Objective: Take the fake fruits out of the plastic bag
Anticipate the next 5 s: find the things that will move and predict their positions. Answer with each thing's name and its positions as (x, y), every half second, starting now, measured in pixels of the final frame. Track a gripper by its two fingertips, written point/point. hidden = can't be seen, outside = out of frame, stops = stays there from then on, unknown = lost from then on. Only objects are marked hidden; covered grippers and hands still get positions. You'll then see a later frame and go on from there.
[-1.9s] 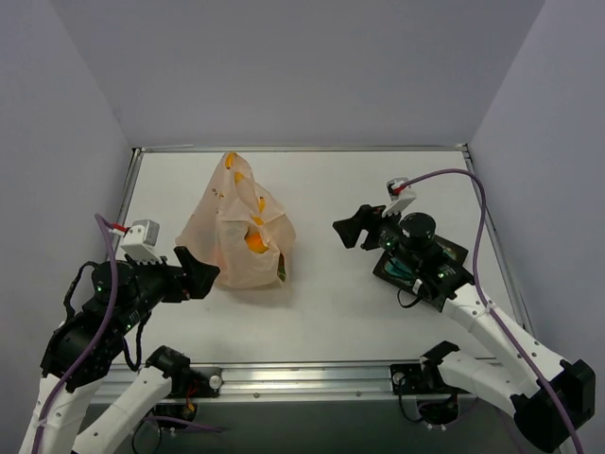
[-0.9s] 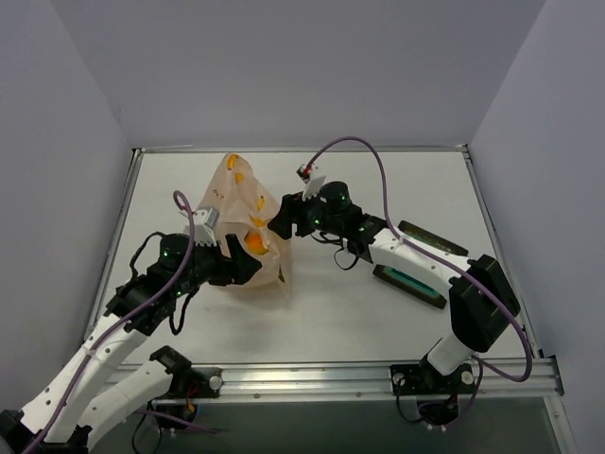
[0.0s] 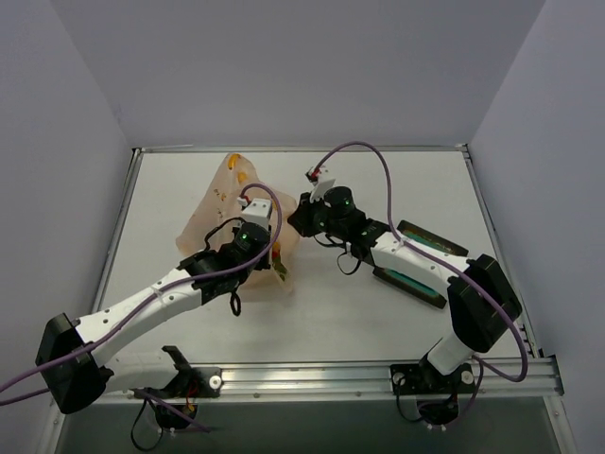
translucent plastic bag with banana print: (239, 232) (249, 236) (254, 241) (255, 241) (255, 240) (255, 244) (255, 244) (256, 244) (257, 238) (257, 232) (258, 240)
small red berry sprig with leaves: (278, 261) (273, 257) (272, 259) (272, 260) (271, 261) (273, 261) (272, 262) (273, 262) (322, 238) hidden hidden
robot's left gripper: (264, 246)/(269, 247) (227, 266)/(227, 266) (230, 294)/(230, 294) (238, 287)/(238, 287) (241, 283)/(241, 283) (242, 295)/(242, 295) (245, 297)/(245, 297) (245, 295)/(245, 295) (244, 272)/(244, 272) (243, 269)/(243, 269) (243, 285)/(243, 285)
robot's right gripper: (289, 219)/(289, 219) (320, 215)/(320, 215) (337, 229)/(338, 229) (306, 222)/(307, 221) (279, 261)/(279, 261) (295, 272)/(300, 269) (271, 259)/(286, 252) (279, 263)/(279, 263) (303, 234)/(303, 234) (401, 232)/(401, 232) (411, 242)/(428, 253)

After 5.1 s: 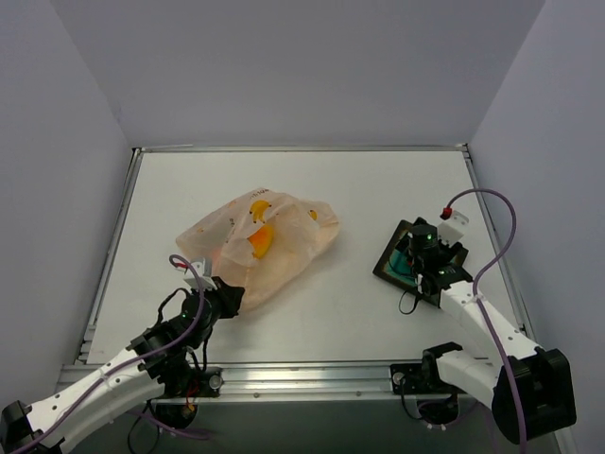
yellow-orange fake mango: (259, 241) (258, 240) (257, 240) (259, 239) (265, 233) (300, 229) (398, 219) hidden (407, 238) stops
robot's left gripper: (244, 287)/(244, 287) (237, 285)/(237, 285) (234, 284)/(234, 284) (236, 286)/(236, 286) (235, 288)/(235, 288) (234, 282)/(234, 282) (237, 278)/(237, 278) (237, 279)/(237, 279) (237, 280)/(237, 280) (230, 278)/(230, 278) (208, 280)/(208, 280)
robot's right gripper: (410, 241)/(428, 253) (291, 246)/(293, 246) (261, 253)/(283, 253) (247, 241)/(272, 245) (256, 246)/(270, 248) (271, 247)/(286, 246) (381, 231)/(395, 237) (397, 240)/(410, 247) (395, 237)/(414, 248) (368, 228)/(372, 228) (253, 256)/(255, 255)

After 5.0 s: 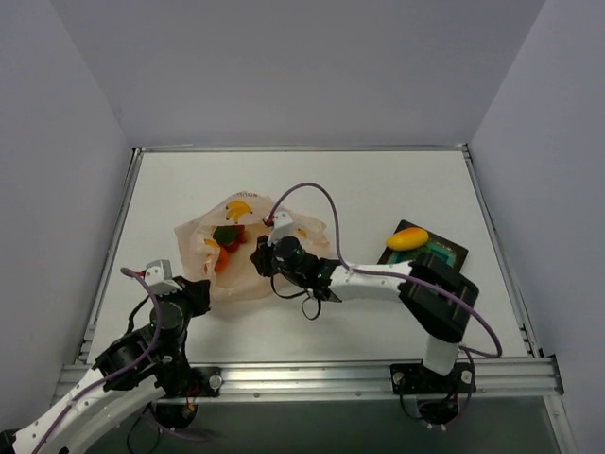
translucent plastic bag with banana print: (249, 248) (241, 250) (235, 251) (234, 251) (239, 249) (240, 248) (242, 247) (243, 247) (243, 247) (234, 251) (230, 252)
round fake orange: (217, 258) (216, 259) (215, 264) (216, 265) (250, 264) (332, 247) hidden hidden hidden (397, 262) (397, 262)
robot's left gripper: (208, 280)/(208, 280) (204, 286)/(204, 286) (203, 287)/(203, 287) (204, 288)/(204, 288) (209, 282)/(209, 282) (220, 281)/(220, 281) (222, 280)/(222, 280) (222, 280)/(222, 280) (222, 280)/(222, 280) (211, 280)/(211, 280) (194, 284)/(194, 284)
robot's right gripper: (253, 256)/(255, 255) (219, 252)/(242, 245) (198, 260)/(224, 249) (200, 260)/(220, 252) (222, 265)/(241, 253) (341, 243)/(364, 248) (384, 258)/(406, 269) (387, 258)/(410, 270) (377, 245)/(404, 257) (272, 262)/(276, 260) (247, 257)/(251, 255)

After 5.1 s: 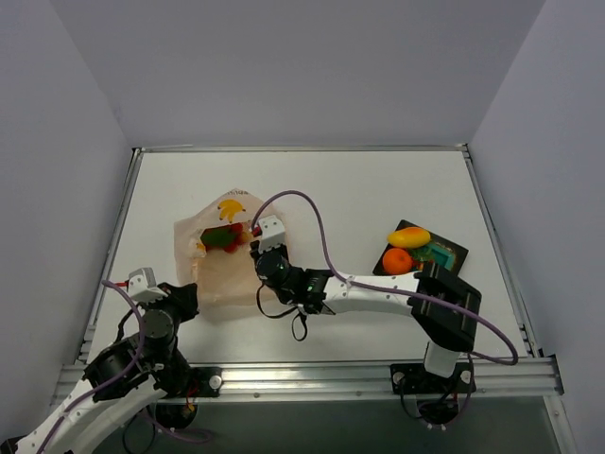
large red lychee bunch with leaves: (222, 236) (222, 236) (219, 236) hidden (227, 243) (228, 244) (228, 254) (227, 268) (220, 255) (300, 223) (420, 228)
robot's left gripper: (194, 284)/(194, 284) (198, 283)/(198, 283) (185, 282)/(185, 282) (181, 288)/(181, 288) (182, 290)/(182, 290) (182, 290)/(182, 290) (191, 279)/(191, 279) (185, 266)/(185, 266) (194, 270)/(194, 270) (206, 264)/(206, 264) (207, 264)/(207, 264)
robot's right gripper: (259, 250)/(263, 249) (301, 237)/(311, 234) (223, 275)/(224, 274) (192, 253)/(203, 231) (194, 261)/(204, 234) (205, 241)/(205, 241) (207, 254)/(208, 254) (222, 263)/(222, 263) (219, 245)/(219, 245) (288, 195)/(288, 195) (444, 222)/(444, 222)

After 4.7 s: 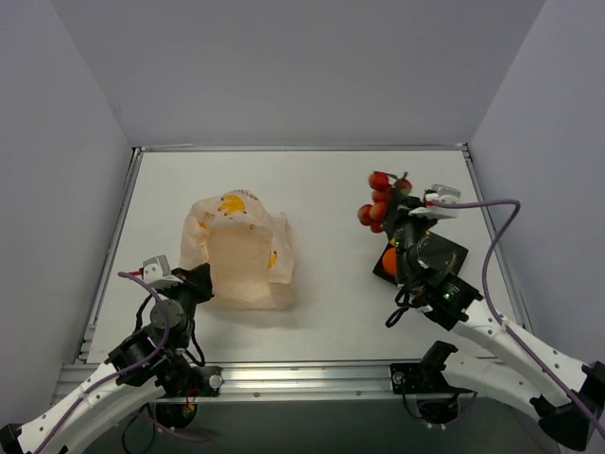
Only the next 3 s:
translucent plastic bag with banana print: (237, 253) (238, 253) (238, 253) (238, 253) (240, 254) (240, 259) (238, 268)
large red lychee bunch with leaves: (386, 202) (448, 250) (448, 257) (441, 261) stops
robot's left gripper: (206, 264)/(206, 264) (205, 264)/(205, 264) (205, 265)/(205, 265) (206, 265)/(206, 265) (210, 266)/(210, 265) (206, 267)/(231, 261) (150, 266)/(180, 255)
robot's right gripper: (392, 190)/(392, 190) (460, 237)/(461, 237) (460, 243)/(460, 243) (445, 238)/(463, 254) (442, 207)/(470, 231) (383, 203)/(412, 210) (322, 239)/(348, 226)

